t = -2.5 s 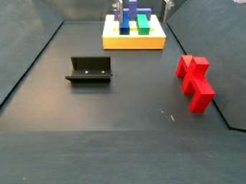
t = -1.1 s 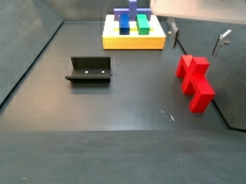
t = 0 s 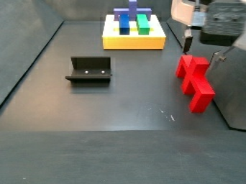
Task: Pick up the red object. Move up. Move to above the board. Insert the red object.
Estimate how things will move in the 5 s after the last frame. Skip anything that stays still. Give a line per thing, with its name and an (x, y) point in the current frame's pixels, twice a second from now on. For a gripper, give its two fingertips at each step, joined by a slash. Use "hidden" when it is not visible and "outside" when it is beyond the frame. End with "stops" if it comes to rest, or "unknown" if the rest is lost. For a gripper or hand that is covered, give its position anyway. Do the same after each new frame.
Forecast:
red three-legged block: (195, 81) (195, 81) (195, 81) (195, 81) (195, 80) (195, 80) (195, 78) (200, 68) (214, 36) (220, 6) (191, 0)
gripper: (185, 51)/(210, 67) (188, 53)/(204, 71) (191, 57)/(202, 75) (192, 58)/(203, 76) (194, 62)/(200, 70) (196, 61)/(201, 70) (195, 59)/(200, 68) (199, 49)/(205, 57) (220, 1)/(231, 6) outside outside

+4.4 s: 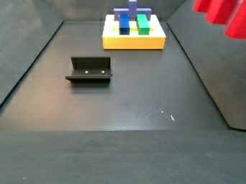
red three-legged block: (227, 7) (191, 0) hidden hidden hidden hidden hidden hidden (133, 6) stops

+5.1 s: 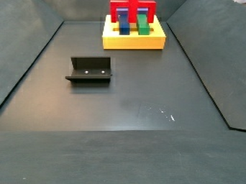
red three-legged block: (133, 8) (134, 8) (135, 10) (135, 14) (134, 15) stops
gripper: outside outside outside (129, 3)/(140, 3) (129, 7)/(139, 6) stops

